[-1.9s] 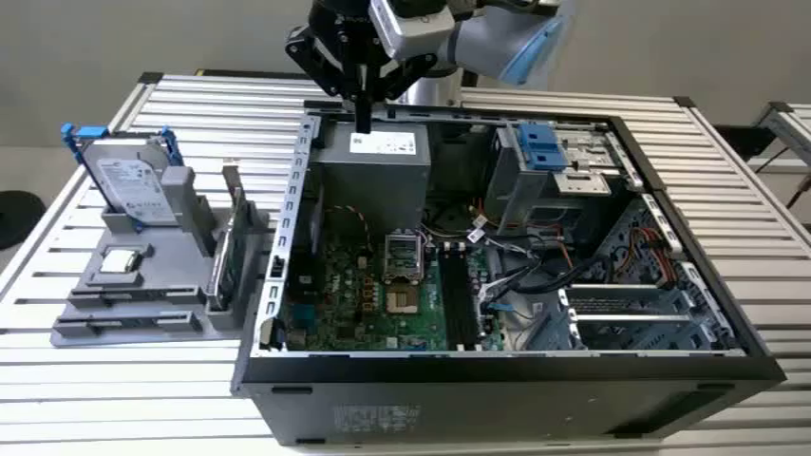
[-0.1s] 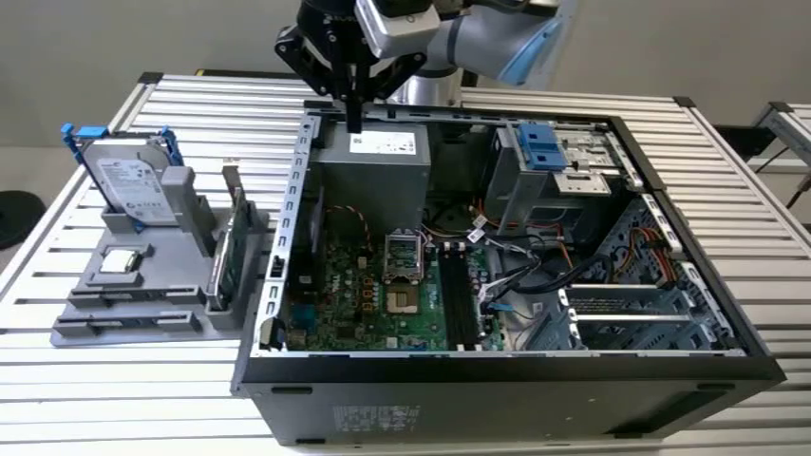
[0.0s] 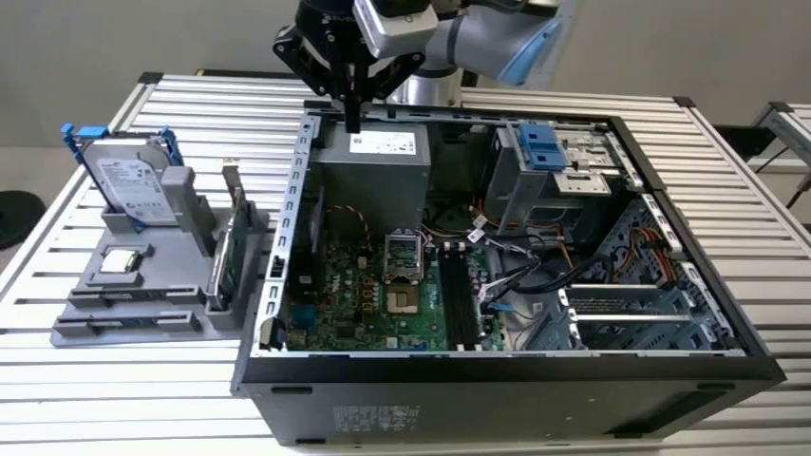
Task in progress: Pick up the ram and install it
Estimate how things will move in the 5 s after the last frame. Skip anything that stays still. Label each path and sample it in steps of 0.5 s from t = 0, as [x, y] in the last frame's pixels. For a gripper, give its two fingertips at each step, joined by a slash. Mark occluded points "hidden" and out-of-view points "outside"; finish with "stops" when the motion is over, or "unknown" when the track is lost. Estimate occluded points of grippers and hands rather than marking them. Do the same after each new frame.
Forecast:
gripper: [353, 128]/[353, 128] [347, 128]/[347, 128] [341, 128]/[341, 128] [338, 128]/[338, 128] [335, 128]/[335, 128] [333, 128]/[333, 128] [331, 128]/[331, 128] [329, 128]/[329, 128] stops

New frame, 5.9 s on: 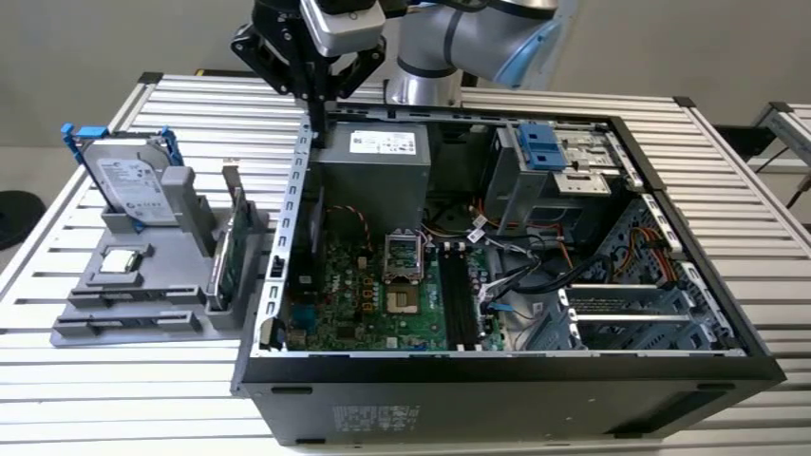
gripper: [319, 128]/[319, 128] [318, 128]/[318, 128] [316, 128]/[316, 128] [314, 128]/[314, 128] [313, 128]/[313, 128] [311, 128]/[311, 128] [309, 128]/[309, 128] [308, 128]/[308, 128] stops

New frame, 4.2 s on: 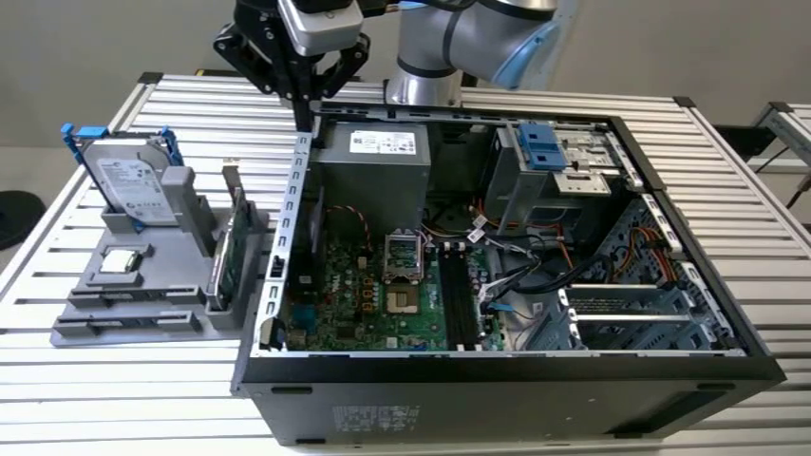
gripper: [305, 128]/[305, 128] [304, 128]/[304, 128] [302, 127]/[302, 127] [300, 127]/[300, 127] [297, 127]/[297, 127] [295, 127]/[295, 127] [293, 127]/[293, 127] [292, 127]/[292, 127] [290, 127]/[290, 127] [286, 127]/[286, 127] [281, 127]/[281, 127]

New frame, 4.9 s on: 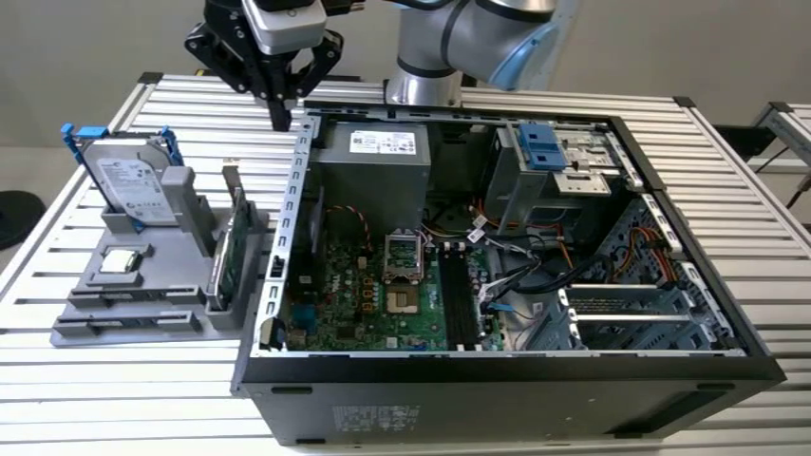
gripper: [282, 127]/[282, 127] [277, 127]/[277, 127] [272, 127]/[272, 127] [266, 127]/[266, 127] [256, 127]/[256, 127] [246, 127]/[246, 127] [239, 127]/[239, 127] [232, 127]/[232, 127] [225, 127]/[225, 127] [219, 127]/[219, 127] [214, 126]/[214, 126]

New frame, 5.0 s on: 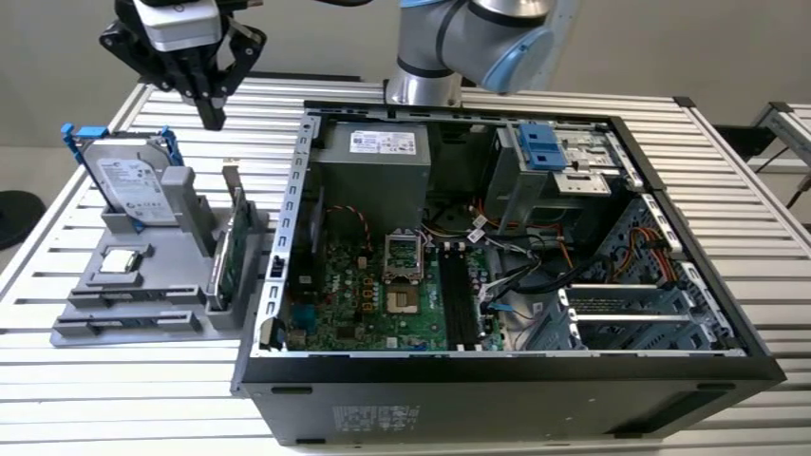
gripper: [214, 126]/[214, 126] [208, 126]/[208, 126] [203, 126]/[203, 126] [198, 126]/[198, 126] [193, 126]/[193, 126] [188, 126]/[188, 126] [183, 126]/[183, 126] [179, 126]/[179, 126] [175, 126]/[175, 126] [169, 126]/[169, 126] [164, 126]/[164, 126]

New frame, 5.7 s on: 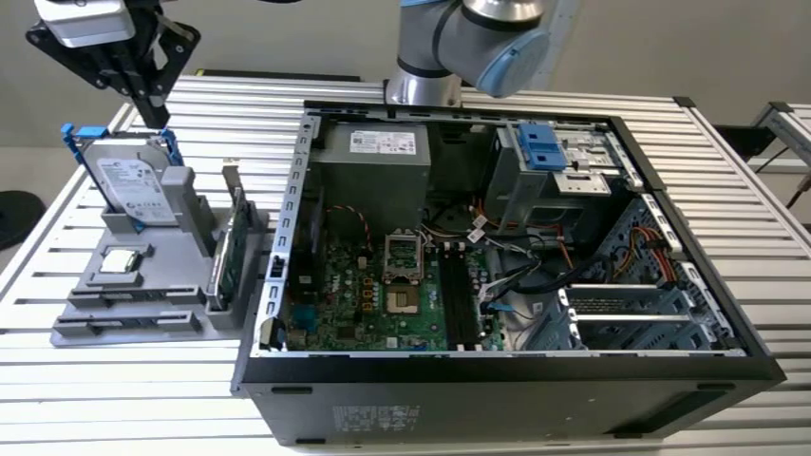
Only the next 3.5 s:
gripper: [157, 126]/[157, 126] [153, 126]/[153, 126] [148, 125]/[148, 125] [144, 125]/[144, 125] [139, 125]/[139, 125] [134, 125]/[134, 125] [130, 125]/[130, 125] [126, 125]/[126, 125]

